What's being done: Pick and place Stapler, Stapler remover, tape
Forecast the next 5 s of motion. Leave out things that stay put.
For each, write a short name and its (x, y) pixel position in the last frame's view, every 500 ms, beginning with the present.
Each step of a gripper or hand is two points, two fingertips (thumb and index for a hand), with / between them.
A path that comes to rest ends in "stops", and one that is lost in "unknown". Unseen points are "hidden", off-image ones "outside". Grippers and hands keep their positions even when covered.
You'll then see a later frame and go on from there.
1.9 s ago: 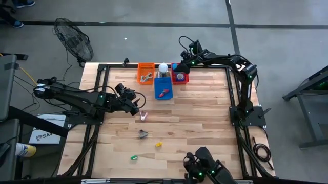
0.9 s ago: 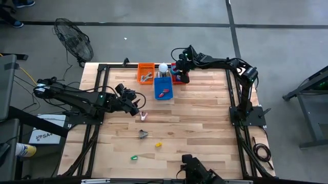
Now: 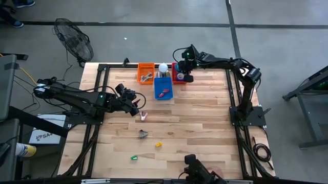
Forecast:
hand on the right: (206, 174)/(209, 169) (199, 175)/(199, 170) (202, 174)/(199, 167) (204, 175)/(201, 166) (209, 174)/(205, 164) outside outside outside outside outside outside
robot's left gripper: (135, 91)/(140, 99) (135, 91)/(140, 99) (135, 91)/(140, 99) (136, 91)/(140, 99) (135, 91)/(140, 98) (130, 88)/(136, 94) (128, 91)/(134, 96) (127, 93)/(133, 98) (131, 98)/(136, 103) (134, 101)/(138, 106) (133, 103)/(137, 109)
robot's right gripper: (179, 72)/(179, 71) (181, 73)/(180, 72) (182, 73)/(182, 72) (182, 75)/(182, 73) (182, 72)/(182, 66) (186, 66)/(186, 60) (189, 67)/(190, 61) (192, 73)/(194, 67) (194, 81)/(196, 75) (194, 83)/(196, 76) (194, 87)/(195, 80)

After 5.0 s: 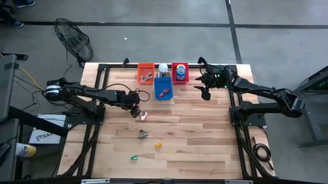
robot's left gripper: (133, 103)/(137, 109) (134, 104)/(137, 107) (140, 103)/(141, 104) (152, 93)/(153, 94) (146, 93)/(148, 96) (146, 95)/(148, 102) (146, 96)/(148, 102) (146, 100)/(147, 102) (153, 91)/(154, 93) (162, 86)/(163, 89) (163, 88)/(164, 90)

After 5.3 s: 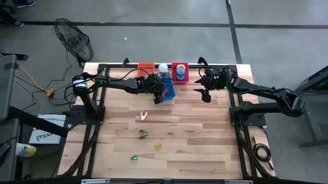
robot's left gripper: (163, 87)/(164, 90) (164, 86)/(166, 91) (163, 85)/(165, 91) (158, 85)/(160, 90) (152, 87)/(154, 93) (148, 93)/(150, 99) (142, 101)/(144, 106) (140, 105)/(143, 109) (135, 103)/(140, 107) (135, 111)/(140, 115) (139, 119)/(146, 123)
robot's right gripper: (193, 90)/(194, 83) (193, 90)/(194, 83) (194, 90)/(194, 84) (194, 90)/(195, 84) (194, 90)/(195, 84) (194, 91)/(195, 84) (194, 91)/(195, 84) (194, 92)/(195, 85) (195, 92)/(195, 86) (196, 92)/(197, 85) (196, 96)/(196, 90)

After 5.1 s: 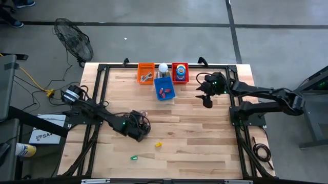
pink staple remover: (143, 116) hidden hidden hidden hidden hidden hidden (145, 72) (145, 72) (144, 76) (144, 76)
robot's left gripper: (140, 118)/(147, 122) (143, 114)/(150, 118) (144, 113)/(148, 115) (144, 112)/(146, 114) (141, 91)/(144, 92) (144, 73)/(146, 74) (144, 70)/(146, 71) (145, 70)/(148, 71) (145, 71)/(148, 72) (145, 67)/(150, 70) (141, 75)/(146, 79)
robot's right gripper: (195, 97)/(196, 91) (194, 100)/(194, 93) (194, 100)/(194, 94) (194, 100)/(194, 94) (191, 94)/(192, 88) (192, 89)/(193, 82) stops

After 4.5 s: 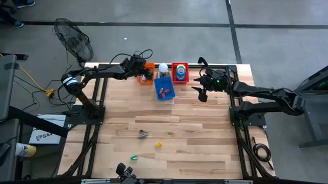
robot's left gripper: (145, 67)/(150, 70) (141, 75)/(146, 79) (142, 92)/(145, 98) (143, 106)/(145, 113) (145, 113)/(146, 120) (146, 119)/(147, 129) (145, 125)/(145, 135) (146, 129)/(146, 139) (144, 129)/(144, 139) (142, 132)/(142, 135) (145, 118)/(146, 121)
robot's right gripper: (191, 87)/(193, 81) (191, 88)/(193, 82) (191, 91)/(193, 85) (192, 93)/(193, 87) (193, 96)/(193, 90) (193, 104)/(193, 98) (195, 113)/(195, 107) (197, 123)/(198, 116) (199, 127)/(200, 120) (199, 125)/(199, 118) (199, 118)/(200, 111)

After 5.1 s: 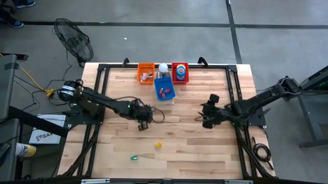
robot's left gripper: (145, 113)/(146, 116) (144, 85)/(145, 88) (143, 68)/(145, 70) (144, 67)/(146, 68) (142, 67)/(145, 68) (141, 66)/(147, 69) (142, 64)/(149, 67) (142, 71)/(148, 76) (133, 93)/(139, 100) (131, 113)/(135, 121) (131, 115)/(135, 123)
robot's right gripper: (198, 113)/(200, 106) (192, 100)/(194, 94) (193, 91)/(195, 84) (191, 87)/(192, 81) (189, 87)/(191, 82) (189, 88)/(190, 82) (189, 88)/(190, 82) (189, 88)/(191, 83) stops

